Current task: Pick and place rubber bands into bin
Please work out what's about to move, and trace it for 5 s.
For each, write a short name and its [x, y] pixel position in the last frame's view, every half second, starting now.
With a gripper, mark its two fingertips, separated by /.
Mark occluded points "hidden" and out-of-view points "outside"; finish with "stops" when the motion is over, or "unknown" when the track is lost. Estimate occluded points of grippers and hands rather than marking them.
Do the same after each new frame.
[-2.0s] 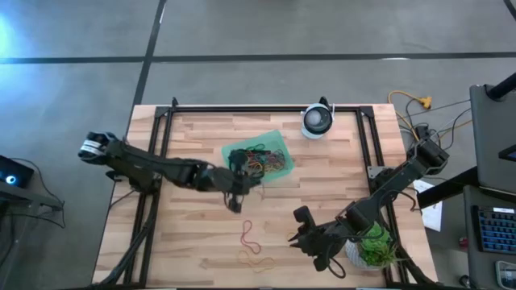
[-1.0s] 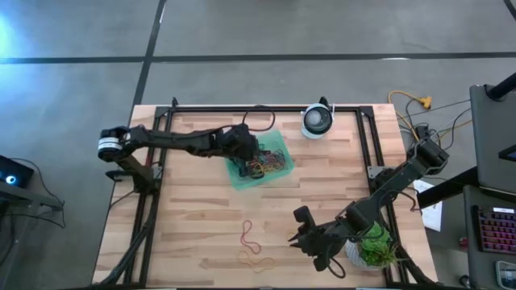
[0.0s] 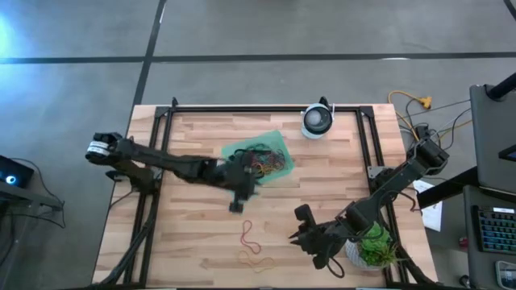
yellow rubber band: [300, 237] [300, 237] [300, 237] [300, 237] [300, 237] [300, 237] [300, 237] [300, 237] [298, 231] [293, 221] [289, 211]
robot's left gripper: [261, 183]/[260, 189] [246, 217]/[244, 223] [237, 223]/[234, 229] stops
robot's right gripper: [290, 242]/[289, 239] [290, 238]/[289, 235] [296, 242]/[295, 239] [304, 245]/[304, 237] [306, 244]/[306, 236] [309, 246]/[310, 239] [315, 242]/[315, 236] [315, 237]/[315, 234] [313, 230]/[313, 230] [297, 219]/[297, 219] [287, 202]/[287, 202]

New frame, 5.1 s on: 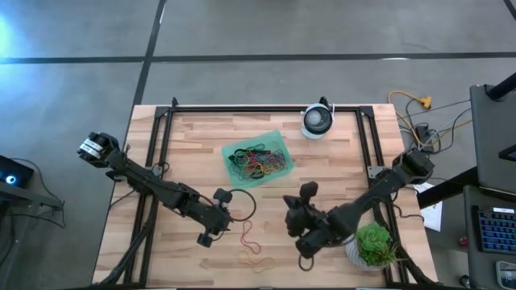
yellow rubber band: [289, 209] [278, 194] [267, 178] [261, 169] stops
robot's left gripper: [233, 223]/[230, 229] [233, 223]/[230, 229] [232, 223]/[229, 229] [232, 223]/[229, 229] [235, 226]/[232, 232] [244, 238]/[241, 243] [251, 243]/[247, 248] [248, 241]/[245, 246] [247, 239]/[245, 244] [244, 240]/[244, 240] [249, 234]/[249, 234]
robot's right gripper: [285, 197]/[285, 197] [279, 162]/[279, 162] [271, 149]/[271, 149] [269, 158]/[270, 154] [270, 175]/[271, 166] [281, 209]/[280, 201] [291, 230]/[290, 223] [297, 240]/[296, 234] stops

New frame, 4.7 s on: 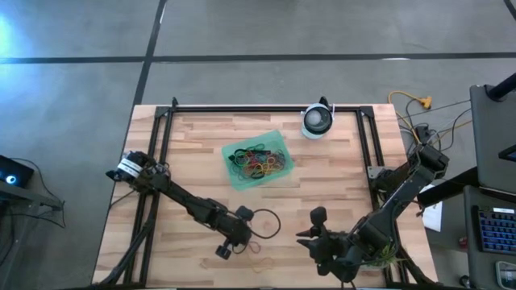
red rubber band: [250, 238] [252, 229] [253, 221] [253, 201] [252, 174] [253, 165] stops
robot's left gripper: [245, 239]/[245, 239] [250, 228]/[250, 228] [252, 220]/[252, 220] [252, 210]/[252, 210] [247, 176]/[247, 176] [250, 153]/[250, 153] [251, 152]/[251, 152] [250, 153]/[250, 158] [242, 199]/[240, 204] [231, 239]/[228, 244] [229, 242]/[226, 247]
robot's right gripper: [297, 239]/[297, 235] [297, 239]/[297, 235] [297, 239]/[297, 235] [297, 239]/[297, 235] [297, 239]/[297, 235] [297, 238]/[297, 235] [297, 238]/[297, 235] [297, 238]/[297, 235] [292, 248]/[291, 245] [289, 248]/[287, 242] [283, 257]/[280, 248]

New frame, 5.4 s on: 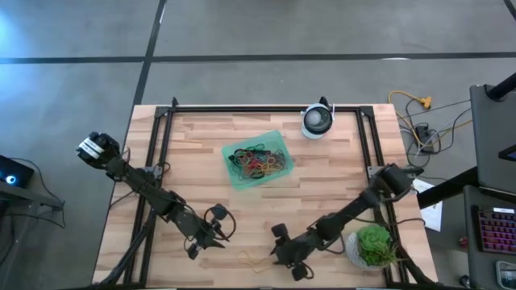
yellow rubber band: [256, 262] [256, 262] [256, 261] [267, 255] [273, 236] [268, 181] [262, 166] stops
robot's left gripper: [229, 242]/[225, 247] [230, 243]/[227, 248] [230, 243]/[227, 248] [230, 243]/[227, 248] [230, 243]/[227, 248] [230, 243]/[227, 248] [230, 243]/[226, 248] [230, 243]/[227, 248] [231, 244]/[228, 249] [238, 222]/[237, 228] [233, 190]/[232, 196]
robot's right gripper: [274, 262]/[271, 255] [274, 264]/[271, 257] [273, 259]/[273, 259] [276, 250]/[276, 250] [272, 232]/[272, 232] [262, 186]/[262, 186] [259, 150]/[259, 150] [260, 141]/[261, 141] [260, 146]/[260, 144] [263, 156]/[264, 149] [281, 170]/[280, 163]

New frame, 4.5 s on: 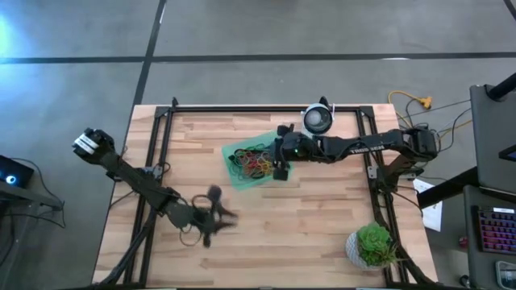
robot's left gripper: [238, 222]/[237, 228] [233, 190]/[232, 196] [226, 163]/[225, 169] [205, 162]/[205, 167] [205, 169]/[204, 174] [206, 178]/[204, 183] [207, 174]/[206, 179] [208, 174]/[207, 179] [206, 173]/[205, 178] [206, 173]/[206, 178] [207, 167]/[207, 173]
robot's right gripper: [263, 156]/[264, 149] [281, 170]/[280, 163] [314, 175]/[313, 168] [326, 178]/[325, 171] [324, 181]/[323, 174] [325, 183]/[324, 177] [323, 177]/[323, 170] [322, 178]/[322, 173] [327, 178]/[327, 172] [326, 178]/[326, 173] [326, 168]/[326, 164]

